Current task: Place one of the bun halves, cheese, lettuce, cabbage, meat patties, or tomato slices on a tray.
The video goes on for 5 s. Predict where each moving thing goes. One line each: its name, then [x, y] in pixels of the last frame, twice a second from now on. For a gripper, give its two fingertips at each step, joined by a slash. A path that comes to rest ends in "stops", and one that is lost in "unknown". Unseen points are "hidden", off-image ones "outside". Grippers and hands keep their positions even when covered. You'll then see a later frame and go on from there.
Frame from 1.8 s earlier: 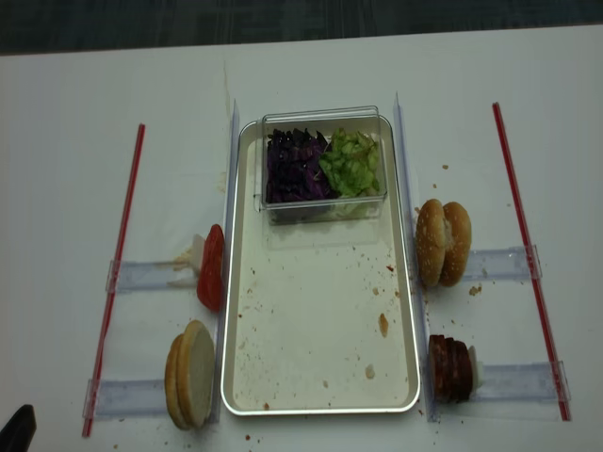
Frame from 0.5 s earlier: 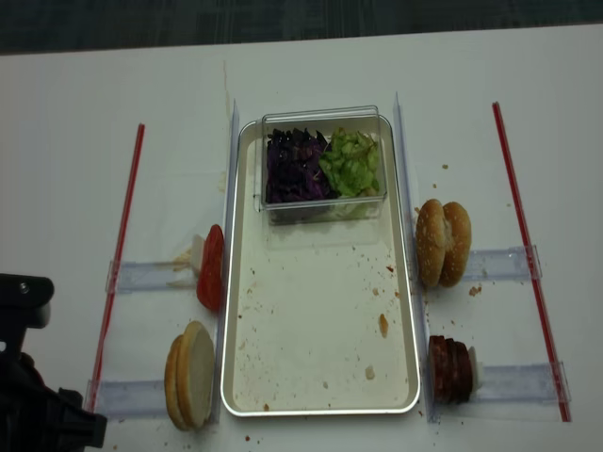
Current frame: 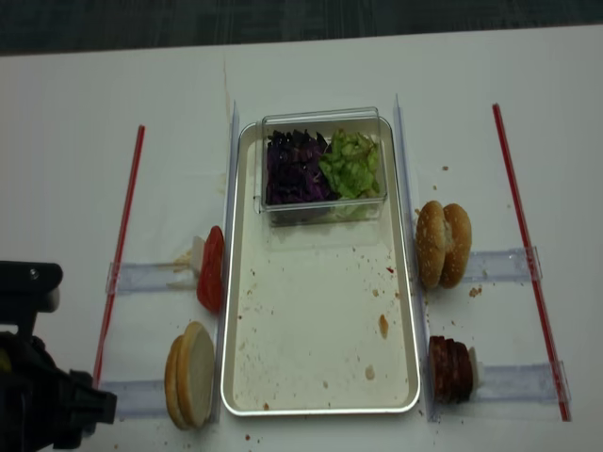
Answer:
robot's left gripper: [11, 413]/[62, 412] [30, 342]/[79, 341] [116, 342]/[161, 341] [166, 353]/[211, 357] [176, 363]/[220, 365] [183, 360]/[227, 360] [182, 360]/[227, 360] [183, 348]/[227, 350] [175, 349]/[219, 351] [181, 352]/[225, 353] [187, 361]/[231, 362]

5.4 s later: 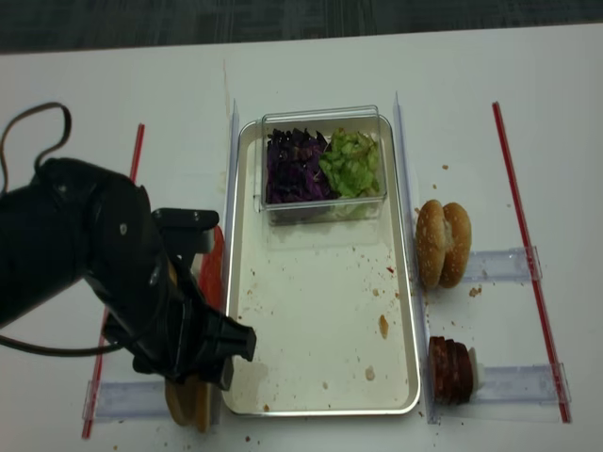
plain bun half: [204, 380] [202, 379] [201, 378] [206, 356] [249, 302] [334, 254] [335, 252] [325, 275] [324, 299] [322, 309] [322, 313]
robot's left gripper: [188, 370]/[232, 374] [197, 371]/[218, 373] [199, 370]/[210, 371] [207, 344]/[217, 345] [222, 306]/[232, 307] [373, 255]/[380, 254] [348, 249]/[354, 247] [349, 288]/[354, 286] [343, 294]/[355, 290] [308, 307]/[349, 296] [311, 272]/[354, 262]

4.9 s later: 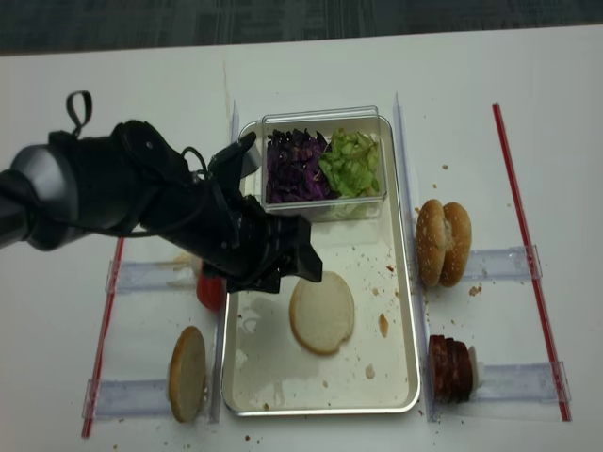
robot's left gripper: [309, 284]/[351, 273] [297, 242]/[343, 235] [163, 262]/[215, 265] [72, 259]/[125, 254] [9, 272]/[67, 269] outside/[48, 329] outside/[32, 380] outside/[24, 398] outside outside outside

